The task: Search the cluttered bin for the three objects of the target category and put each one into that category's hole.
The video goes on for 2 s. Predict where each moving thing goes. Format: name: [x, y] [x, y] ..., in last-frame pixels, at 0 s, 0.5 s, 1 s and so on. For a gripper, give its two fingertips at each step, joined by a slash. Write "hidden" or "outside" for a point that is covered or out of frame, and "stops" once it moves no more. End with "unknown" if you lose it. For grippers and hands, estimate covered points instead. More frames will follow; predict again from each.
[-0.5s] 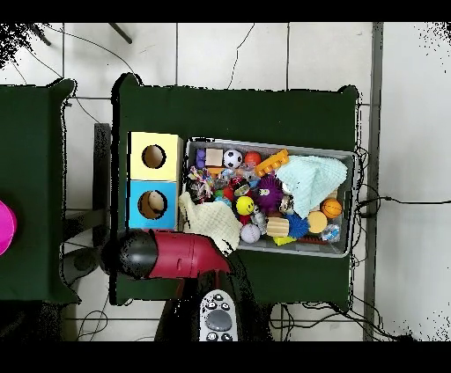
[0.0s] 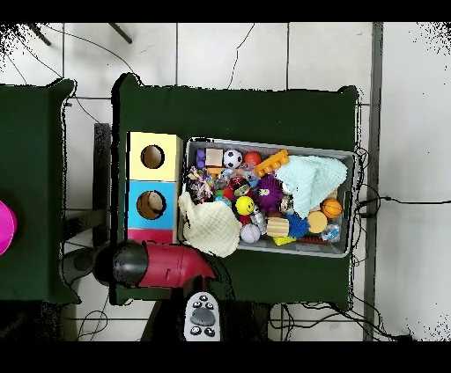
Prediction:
robot gripper: [147, 249]/[147, 266] [149, 250]/[148, 267] [151, 250]/[150, 267] [154, 251]/[152, 268] [156, 251]/[155, 268]

